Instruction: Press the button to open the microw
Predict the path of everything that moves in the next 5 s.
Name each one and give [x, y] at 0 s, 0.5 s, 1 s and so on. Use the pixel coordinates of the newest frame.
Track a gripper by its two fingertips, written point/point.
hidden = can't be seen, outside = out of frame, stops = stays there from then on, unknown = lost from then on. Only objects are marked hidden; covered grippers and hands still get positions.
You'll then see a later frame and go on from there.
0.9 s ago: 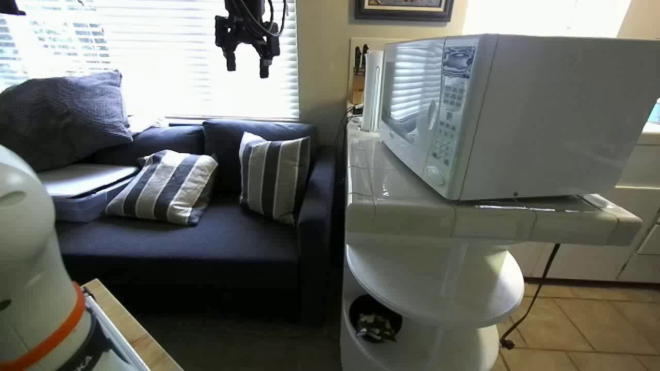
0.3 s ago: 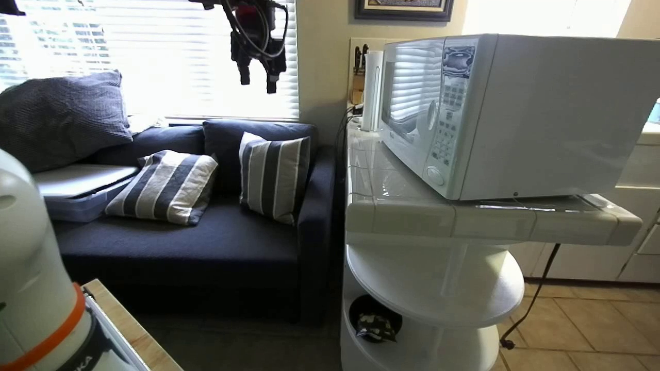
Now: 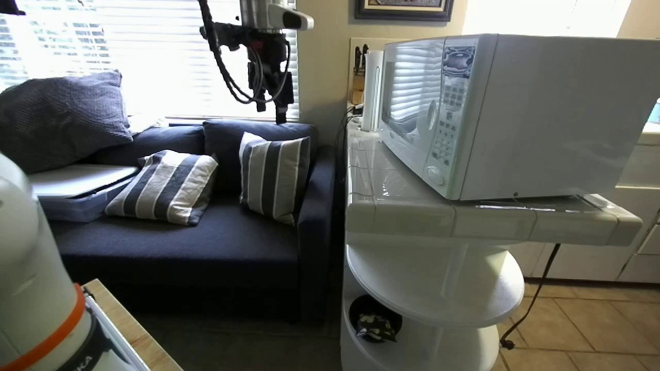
gripper: [282, 124]/[264, 114] [307, 167]/[301, 160] [336, 156]/[336, 156] [349, 148]/[349, 148] [394, 150]/[394, 150] [407, 161]/[406, 161] [415, 174]/[415, 174] [423, 177]/[423, 177] [431, 178]/[431, 178] stops

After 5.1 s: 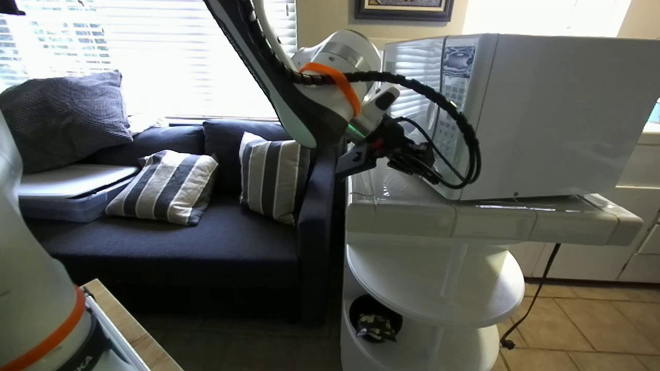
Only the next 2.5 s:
white microwave door: [408, 97] [354, 94] [336, 90] [326, 87] stops
gripper: [437, 179]/[437, 179] [438, 179]/[438, 179] [424, 181]/[423, 181] [408, 184]/[404, 184] [400, 137]/[384, 128] [398, 41]/[373, 38]

